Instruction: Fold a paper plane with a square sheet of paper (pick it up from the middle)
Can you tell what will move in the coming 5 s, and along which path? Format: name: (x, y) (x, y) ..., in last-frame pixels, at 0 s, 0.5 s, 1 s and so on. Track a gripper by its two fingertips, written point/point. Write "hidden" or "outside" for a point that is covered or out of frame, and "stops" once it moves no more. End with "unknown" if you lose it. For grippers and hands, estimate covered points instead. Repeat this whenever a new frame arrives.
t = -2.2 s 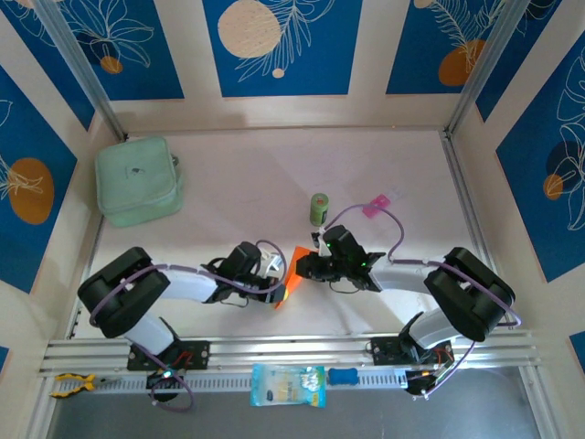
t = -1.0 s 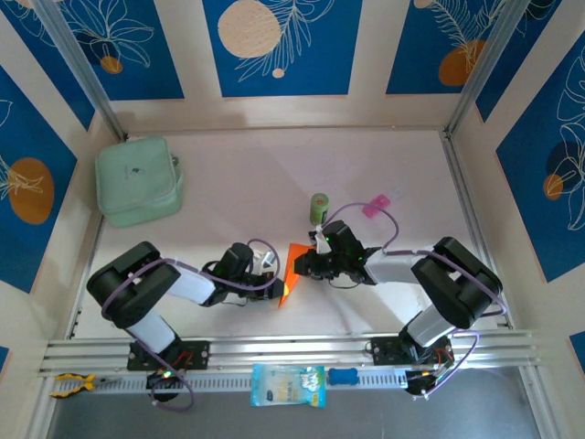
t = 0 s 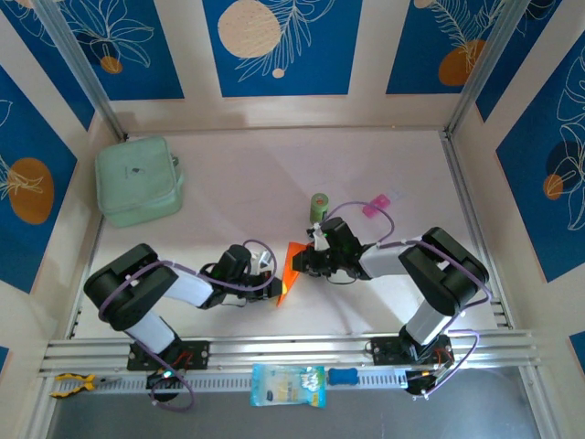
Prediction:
robot's left gripper: (286, 286)/(287, 286) (287, 286)/(287, 286) (286, 288)/(288, 287) (283, 294)/(284, 294) (283, 298)/(283, 298) (282, 302)/(282, 302) (281, 289)/(282, 289) (298, 280)/(298, 280) (290, 292)/(291, 292) (278, 306)/(278, 306) (282, 283)/(283, 283)

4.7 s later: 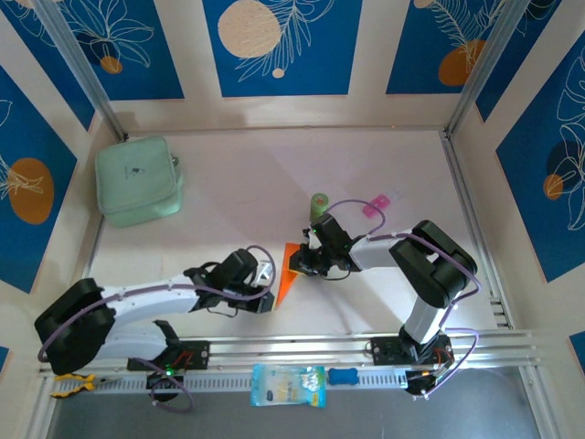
robot's left gripper: (275, 300)/(275, 300) (292, 274)/(292, 274) (290, 277)/(291, 277) (292, 287)/(292, 287) (292, 287)/(292, 287) (293, 287)/(293, 287) (293, 287)/(293, 287) (292, 288)/(292, 288) (301, 273)/(302, 274) (301, 284)/(303, 284) (288, 290)/(290, 290)
robot's right gripper: (291, 263)/(293, 264) (291, 263)/(293, 264) (292, 262)/(294, 263) (302, 260)/(304, 261) (297, 271)/(300, 271) (313, 255)/(315, 256) (325, 243)/(327, 244) (315, 256)/(315, 257) stops

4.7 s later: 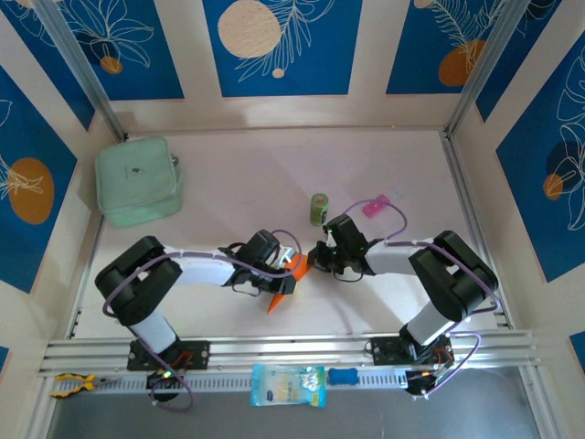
robot's left gripper: (295, 287)/(297, 287) (286, 292)/(288, 292) (275, 298)/(275, 298) (280, 282)/(283, 283) (285, 285)/(285, 285) (285, 285)/(285, 285) (285, 285)/(286, 285) (289, 284)/(289, 284) (268, 272)/(278, 272) (273, 277)/(280, 278) (276, 279)/(282, 280)
robot's right gripper: (312, 256)/(313, 256) (312, 256)/(313, 256) (312, 256)/(312, 257) (312, 256)/(312, 256) (312, 255)/(314, 256) (298, 267)/(300, 267) (323, 246)/(325, 248) (315, 258)/(320, 261) (314, 269)/(321, 272) (308, 271)/(313, 273) (305, 271)/(308, 272)

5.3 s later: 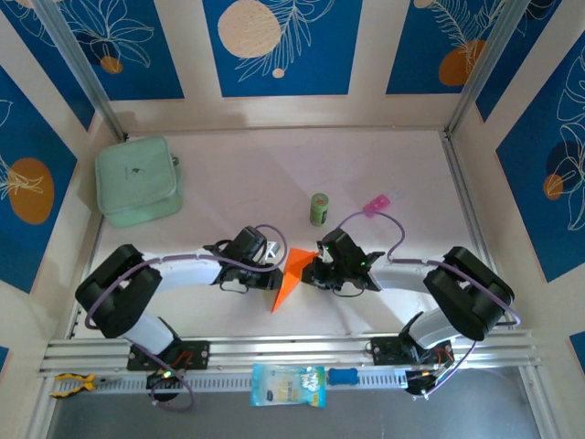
orange paper plane: (293, 272) (295, 271) (296, 271) (297, 272) (297, 272) (291, 265) (271, 254) (258, 258) (254, 261) stops
robot's left gripper: (277, 279)/(284, 280) (282, 280)/(288, 280) (283, 281)/(290, 282) (287, 283)/(293, 284) (290, 284)/(294, 285) (292, 287)/(295, 287) (271, 267)/(272, 267) (251, 268)/(252, 268) (250, 271)/(253, 271) stops

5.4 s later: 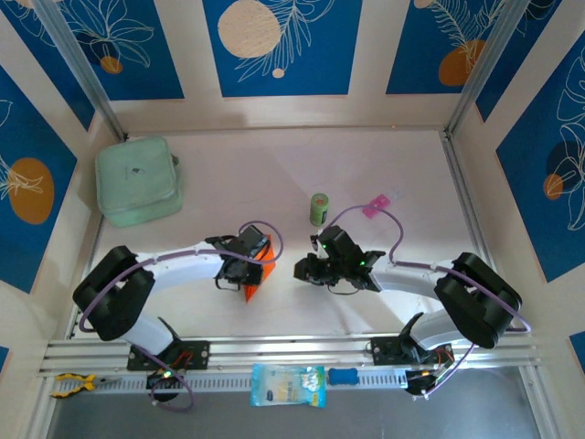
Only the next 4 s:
robot's left gripper: (250, 273)/(258, 274) (253, 272)/(265, 272) (258, 271)/(270, 270) (256, 268)/(270, 267) (235, 246)/(259, 243) (159, 226)/(193, 219) (163, 214)/(195, 211) (163, 210)/(195, 206) (165, 209)/(196, 207)
robot's right gripper: (296, 267)/(299, 268) (311, 265)/(314, 266) (325, 261)/(328, 263) (336, 258)/(340, 260) (360, 230)/(377, 237) (393, 216)/(418, 222) (376, 201)/(399, 201) (380, 199)/(411, 204) (383, 198)/(414, 203)

